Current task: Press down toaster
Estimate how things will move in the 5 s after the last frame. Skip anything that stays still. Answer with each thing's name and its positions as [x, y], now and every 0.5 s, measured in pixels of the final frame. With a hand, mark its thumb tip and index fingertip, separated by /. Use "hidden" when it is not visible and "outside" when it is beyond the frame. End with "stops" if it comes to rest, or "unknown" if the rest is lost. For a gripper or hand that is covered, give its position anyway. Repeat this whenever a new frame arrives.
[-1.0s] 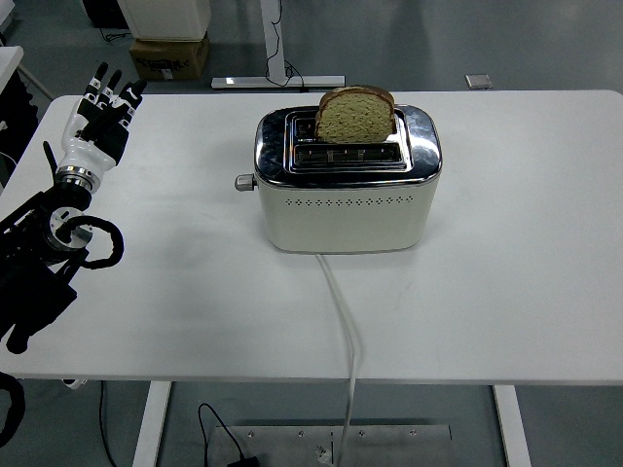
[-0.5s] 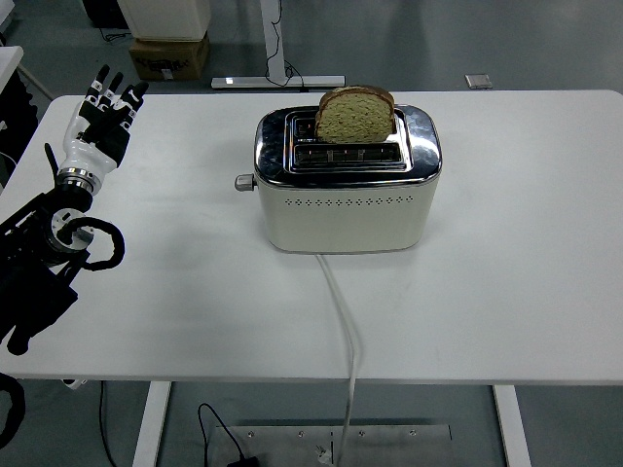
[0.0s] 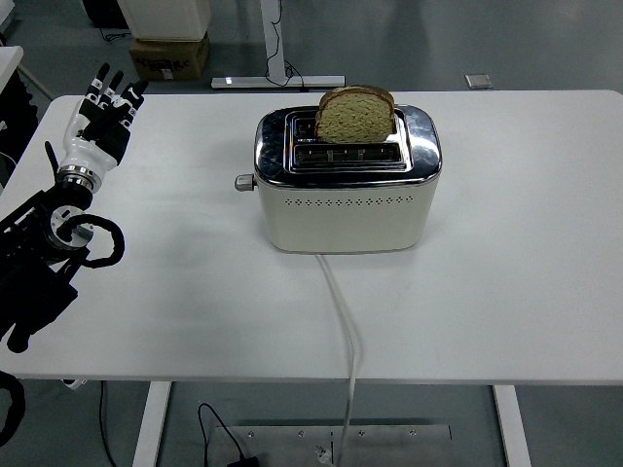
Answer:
black and white robot hand: [146, 83]/[107, 64] [145, 83]/[106, 64] [151, 89]/[109, 60] [164, 113]/[129, 67] [162, 152]/[142, 80] [168, 183]/[172, 97] [174, 228]/[199, 142] [178, 246]/[213, 164] [194, 252]/[230, 170] [203, 259]/[242, 177] [206, 266]/[248, 185]

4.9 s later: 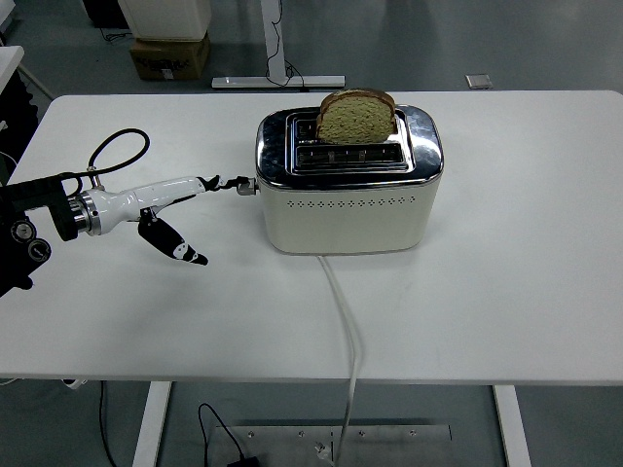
slice of bread: [356, 125] [355, 137] [355, 143] [356, 143] [355, 127] stops
silver toaster lever: [246, 186] [248, 197] [250, 202] [249, 201] [246, 188] stops
black and white robot hand: [207, 262]/[248, 180] [205, 275]/[246, 195] [208, 278]/[247, 198] [206, 291]/[243, 212] [205, 277]/[234, 196] [190, 250]/[208, 167] [182, 228]/[188, 144] [172, 190]/[159, 110] [150, 154]/[119, 85] [130, 112]/[89, 68] [136, 105]/[94, 75]

